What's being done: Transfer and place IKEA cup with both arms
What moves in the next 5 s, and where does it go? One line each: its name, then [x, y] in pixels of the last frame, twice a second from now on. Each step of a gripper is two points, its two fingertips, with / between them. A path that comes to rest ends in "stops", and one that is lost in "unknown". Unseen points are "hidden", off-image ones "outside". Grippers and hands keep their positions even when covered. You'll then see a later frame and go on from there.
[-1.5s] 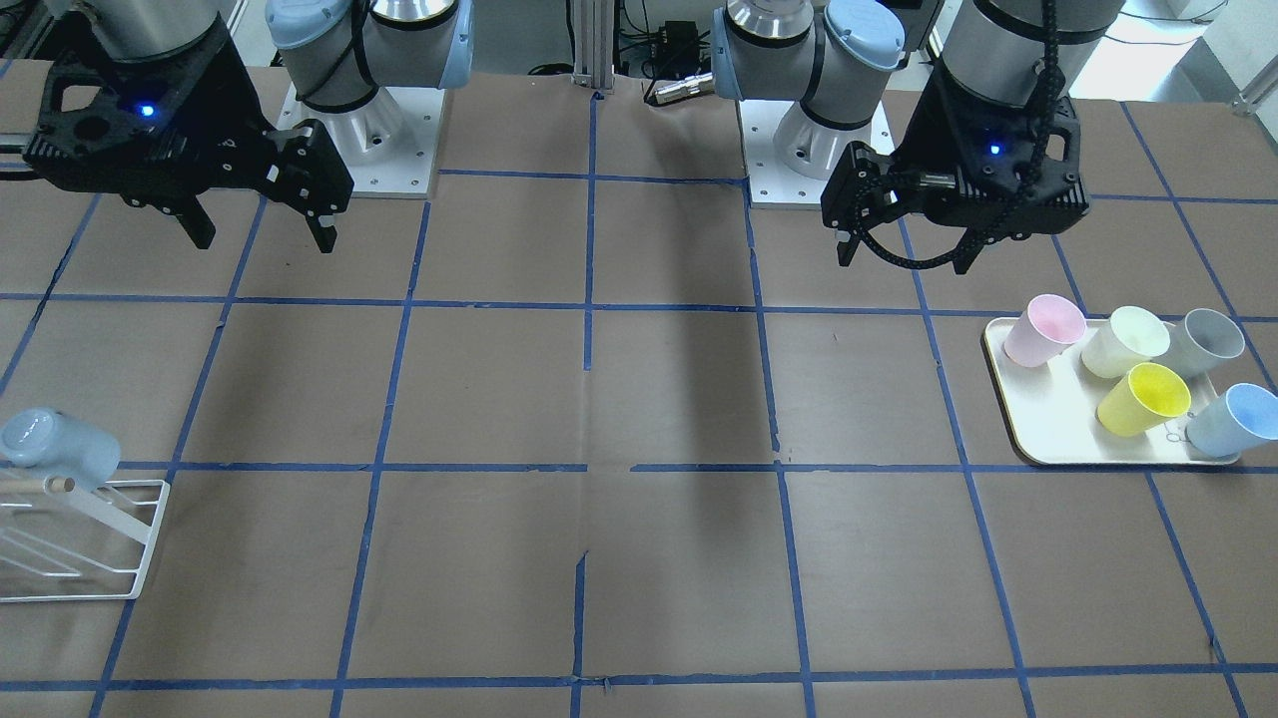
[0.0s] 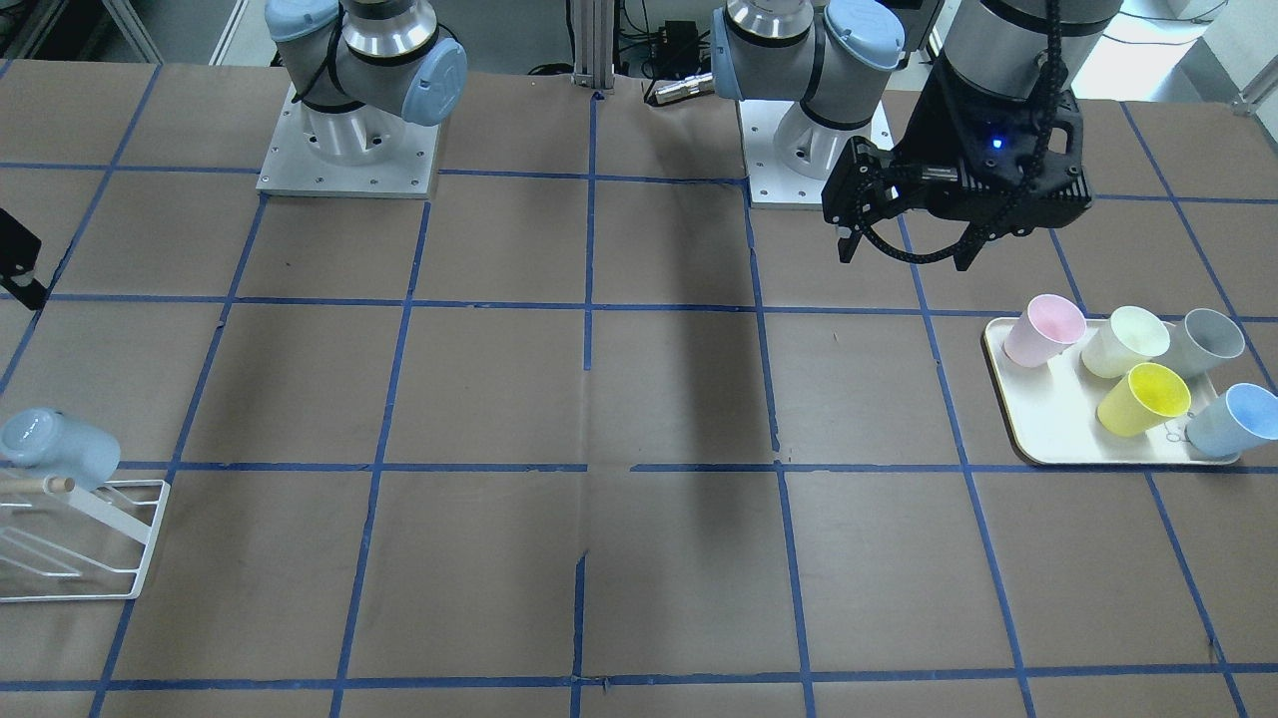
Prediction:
light blue cup: [60, 445] [60, 445] [60, 445] [60, 445] [60, 445] [62, 447] [64, 449] [50, 430] [34, 409] [55, 316] [161, 268]
robot's right gripper: [38, 300]/outside [79, 370]/outside [77, 407]/outside [82, 417]/outside [90, 425]/[3, 434] [92, 430]/[6, 438] [85, 434]/[24, 440] [73, 433]/[10, 438] [50, 387]/outside [52, 276]/outside [160, 252]/[89, 257]

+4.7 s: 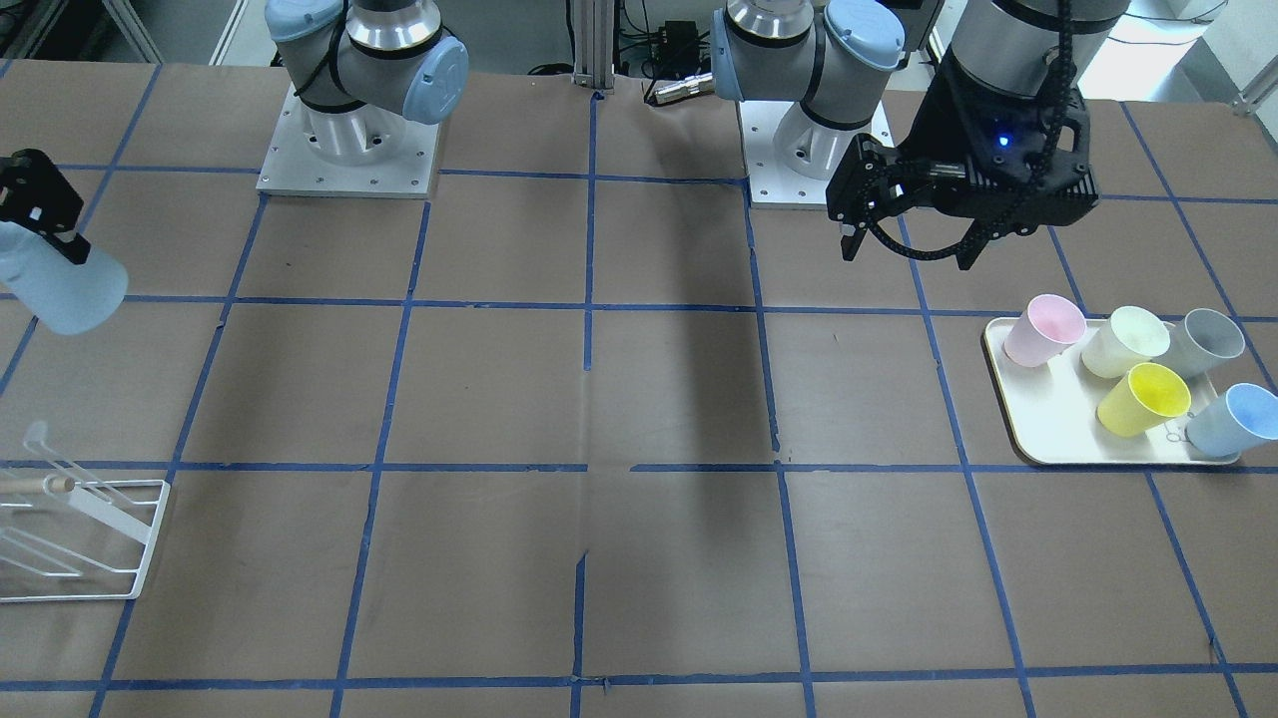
light blue cup: [64, 279] [224, 261] [365, 231] [469, 176] [539, 138] [557, 126] [572, 115] [578, 114] stops
robot's left gripper: [955, 264]/[851, 255] [945, 271]/[852, 248] [882, 298]/[818, 260] [774, 321]/[748, 268] [721, 300]/[724, 229] [674, 259]/[685, 185] [632, 226]/[648, 156] [610, 193]/[631, 123] [594, 177]/[612, 113] [590, 170]/[603, 119] [588, 167]/[600, 117]
robot's right gripper: [79, 256]/[8, 259] [226, 250]/[158, 255] [400, 205]/[346, 217] [499, 143]/[462, 160] [540, 112]/[518, 136] [553, 96]/[541, 127] [558, 88]/[547, 121] stops

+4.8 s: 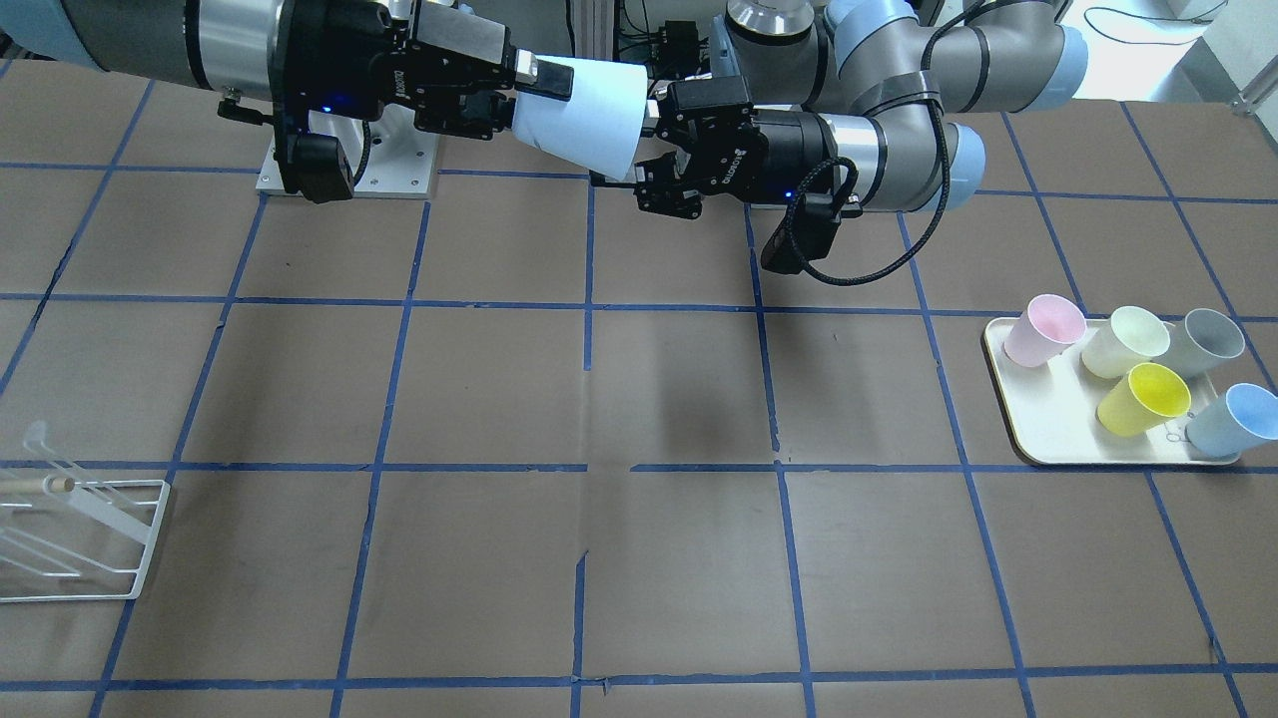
light blue cup: [583, 114] [585, 107] [586, 101] [587, 95] [589, 91] [586, 99] [592, 133] [653, 233] [784, 277] [914, 321] [1039, 364]
robot's left gripper: [588, 169]/[600, 119] [587, 164]/[598, 117] [586, 152]/[592, 122] [587, 129]/[588, 125] [586, 124]/[587, 120] [587, 133]/[587, 129] [594, 163]/[593, 160] [668, 257]/[666, 255] [815, 318]/[813, 317] [970, 340]/[967, 340] [1075, 374]/[1072, 373]
robot's right gripper: [568, 87]/[555, 119] [568, 87]/[554, 119] [568, 87]/[554, 120] [564, 82]/[547, 122] [556, 72]/[538, 120] [494, 115]/[475, 155] [434, 179]/[387, 197] [355, 231]/[283, 228] [337, 252]/[248, 240] [366, 261]/[267, 251] [362, 266]/[259, 259]

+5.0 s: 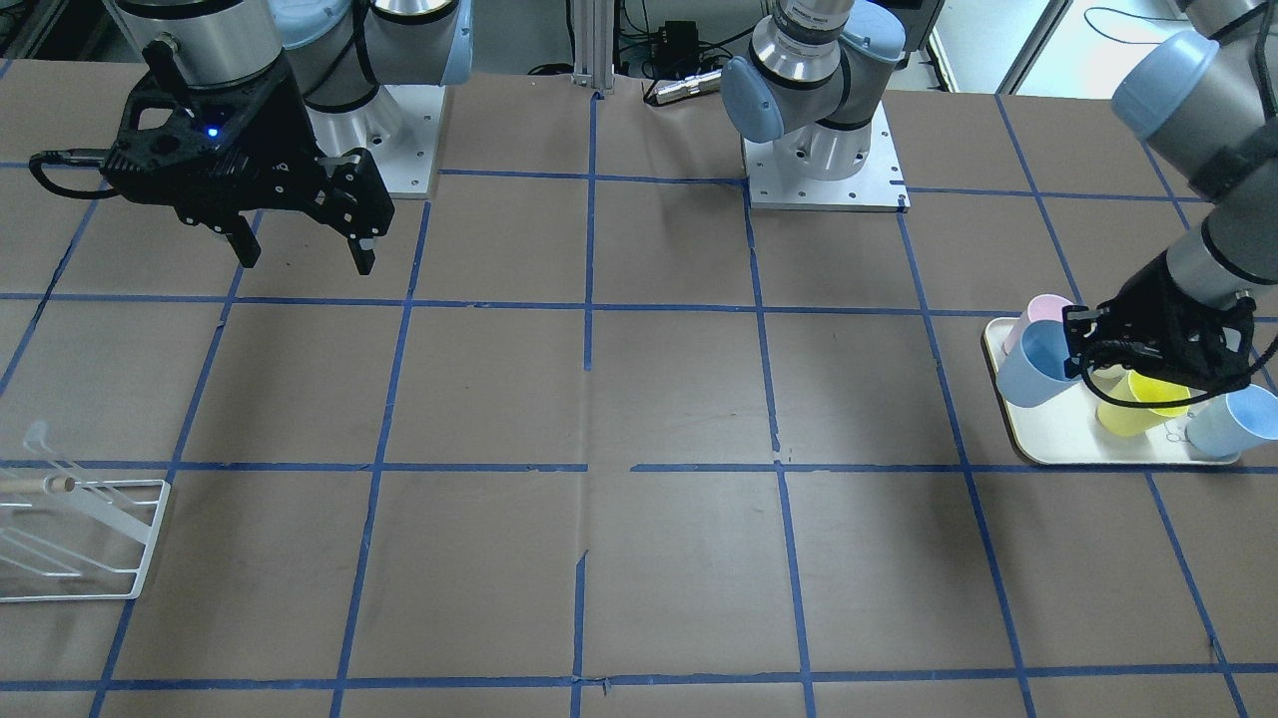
light blue cup: [1038, 363] [1056, 385] [1075, 406] [1076, 414] stops
robot's left gripper: [1070, 372]/[1067, 372] [1122, 401]/[1119, 400] [1112, 421]/[1109, 420] [1099, 427]/[1097, 425] [1123, 435]/[1078, 416] [1138, 425]/[1088, 405] [1102, 410]/[1033, 393] [979, 350]/[889, 340] [949, 278]/[855, 271] stops
robot's right gripper: [362, 266]/[259, 259] [366, 257]/[263, 253] [367, 239]/[263, 235] [354, 244]/[246, 240] [354, 246]/[246, 241] [349, 265]/[238, 261] stops

